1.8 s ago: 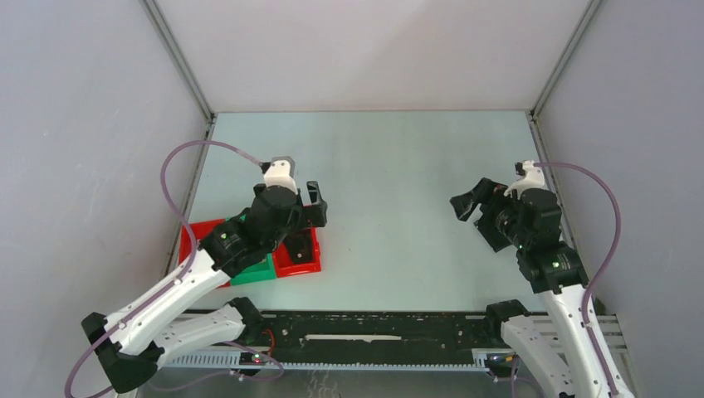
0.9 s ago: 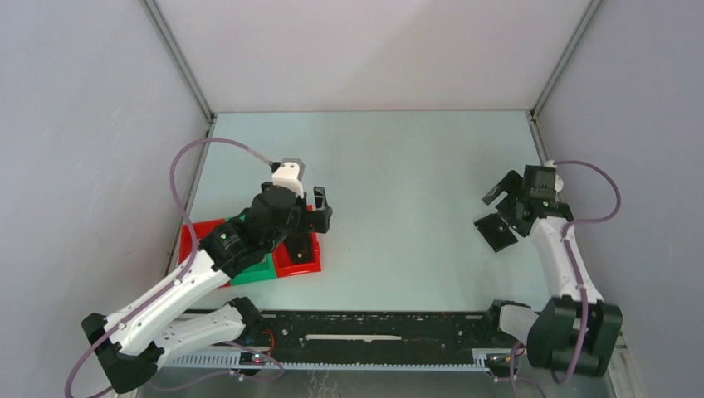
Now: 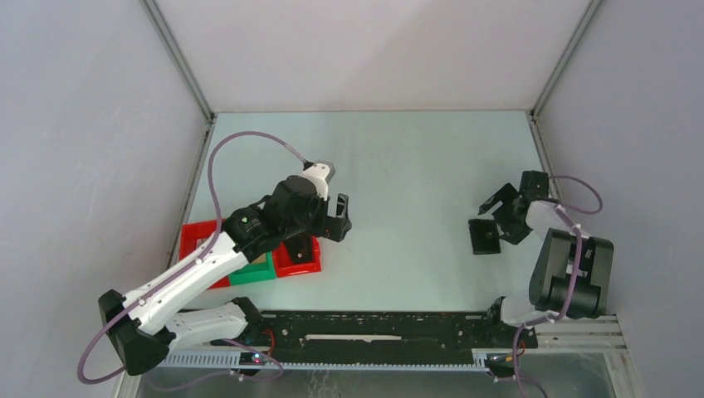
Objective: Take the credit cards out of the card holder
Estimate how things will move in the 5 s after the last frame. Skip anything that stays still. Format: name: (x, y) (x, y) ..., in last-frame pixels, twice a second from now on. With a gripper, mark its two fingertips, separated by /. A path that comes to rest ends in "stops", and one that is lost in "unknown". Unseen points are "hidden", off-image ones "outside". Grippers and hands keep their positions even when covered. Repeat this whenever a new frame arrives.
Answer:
black card holder: (484, 236) (469, 235) (432, 239) (411, 242) (404, 243) (404, 243) (403, 243) (412, 245) (399, 243) (403, 242) (412, 242)
robot's left gripper: (319, 214)/(349, 224) (319, 215)/(349, 225) (314, 214)/(345, 224) (319, 222)/(350, 229) (330, 226)/(361, 229) (332, 223)/(362, 225) (335, 224)/(365, 226) (343, 228)/(372, 230) (340, 227)/(369, 229) (337, 222)/(366, 222) (343, 227)/(371, 226)
robot's right gripper: (481, 214)/(500, 235) (456, 233)/(483, 244) (427, 236)/(451, 241) (391, 243)/(418, 246) (401, 233)/(422, 233) (401, 242)/(416, 241) (409, 239)/(409, 239) (429, 239)/(429, 239) (416, 225)/(416, 225) (402, 223)/(402, 223) (445, 240)/(449, 243)

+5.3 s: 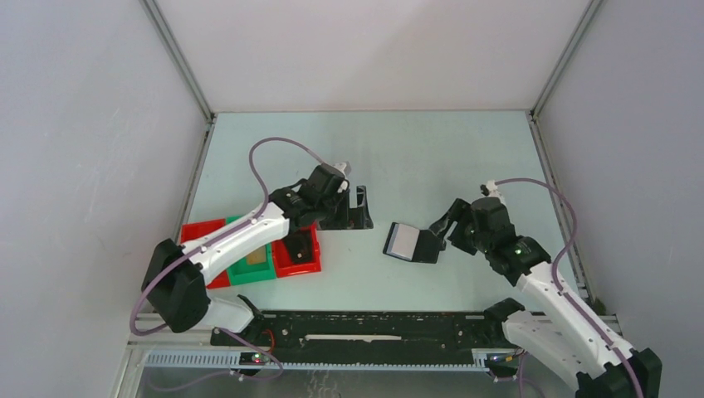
robot's left gripper: (342, 226)/(371, 225) (337, 220)/(367, 220) (370, 227)/(398, 229) (393, 234)/(419, 235) (400, 239)/(425, 238) (424, 240)/(446, 236) (436, 254)/(457, 248) (403, 229)/(425, 222) (397, 233)/(417, 227) (398, 248)/(419, 242) (404, 245)/(425, 240)
robot's right gripper: (433, 226)/(451, 236) (403, 234)/(418, 239) (429, 248)/(433, 250) (429, 248)/(433, 250) (433, 247)/(437, 249) (437, 247)/(441, 250) (462, 238)/(466, 242) (443, 239)/(443, 239) (430, 238)/(430, 238) (442, 244)/(442, 244) (443, 244)/(443, 244)

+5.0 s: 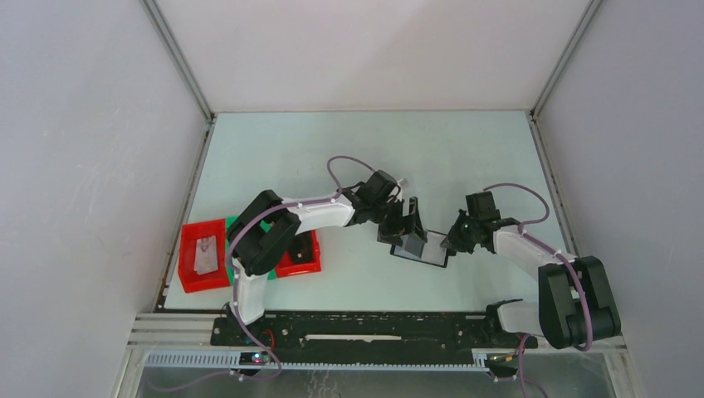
robot's left gripper: (404, 244)/(426, 240) (403, 243)/(426, 241) (400, 239)/(426, 239) (406, 240)/(431, 240) (404, 239)/(430, 239) (402, 239)/(428, 239) (405, 241)/(430, 241) (408, 245)/(433, 246) (415, 243)/(440, 244) (416, 230)/(442, 232) (428, 242)/(449, 242)
robot's right gripper: (443, 244)/(443, 244) (444, 244)/(444, 244) (443, 244)/(443, 244) (443, 244)/(443, 244) (443, 244)/(443, 244) (443, 244)/(443, 244) (443, 244)/(443, 244) (443, 244)/(443, 244) (455, 243)/(457, 245) (451, 242)/(453, 244) (449, 250)/(452, 251)

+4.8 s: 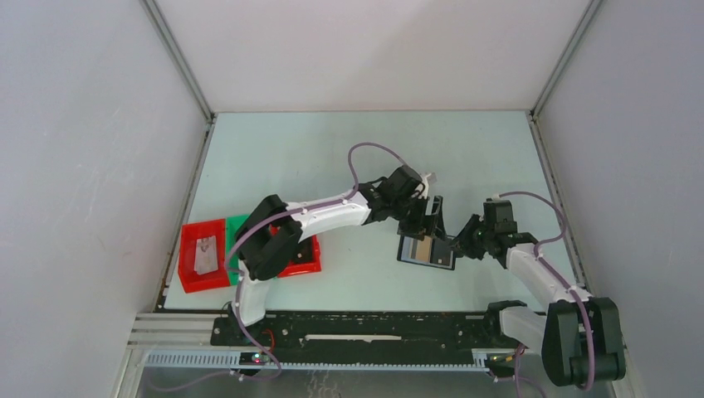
black credit card: (442, 251) (440, 250) (438, 250) (437, 248) (437, 248) (436, 248) (428, 245) (421, 243) (408, 239) (360, 218) (309, 241)
robot's left gripper: (425, 238)/(446, 239) (433, 246)/(453, 245) (425, 248)/(443, 245) (424, 248)/(437, 245) (427, 247)/(435, 245) (429, 247)/(429, 247) (420, 243)/(420, 243) (415, 241)/(415, 241) (405, 236)/(405, 236) (354, 215)/(354, 215) (296, 234)/(296, 234)

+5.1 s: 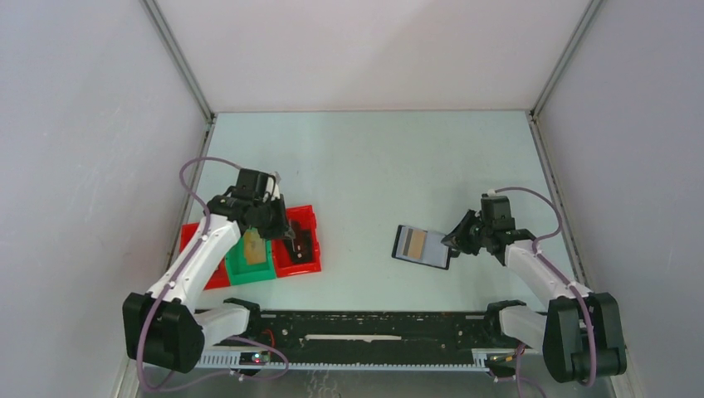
robot's left gripper: (293, 236)/(293, 236) (290, 240)/(299, 238) (302, 217)/(321, 214) (381, 235)/(397, 234) (401, 240)/(416, 238) (405, 240)/(420, 238) (404, 239)/(420, 237) (405, 239)/(421, 238) (410, 240)/(425, 239) (417, 242)/(431, 240) (406, 240)/(423, 239)
robot's right gripper: (444, 241)/(445, 242) (446, 243)/(448, 244) (441, 240)/(443, 241) (428, 242)/(430, 243) (431, 245)/(432, 246) stops

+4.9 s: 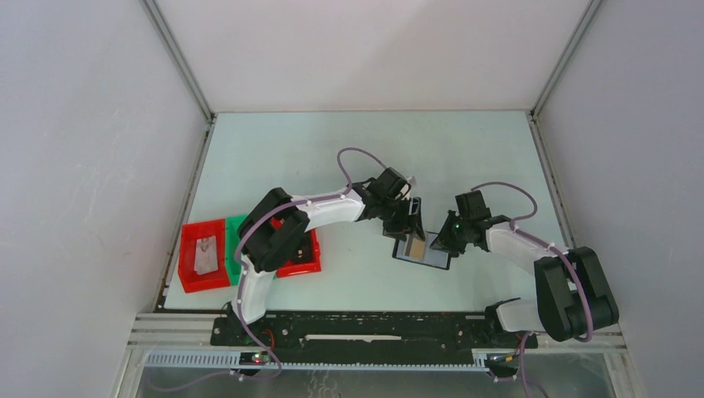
robot's right gripper: (433, 246)/(434, 246) (433, 246)/(434, 246) (433, 246)/(434, 246) (433, 246)/(434, 246) (433, 246)/(434, 246) (433, 246)/(434, 246) (434, 246)/(435, 246) (435, 246)/(435, 246) (435, 246)/(436, 247) (448, 241)/(450, 242) (451, 248)/(454, 250)

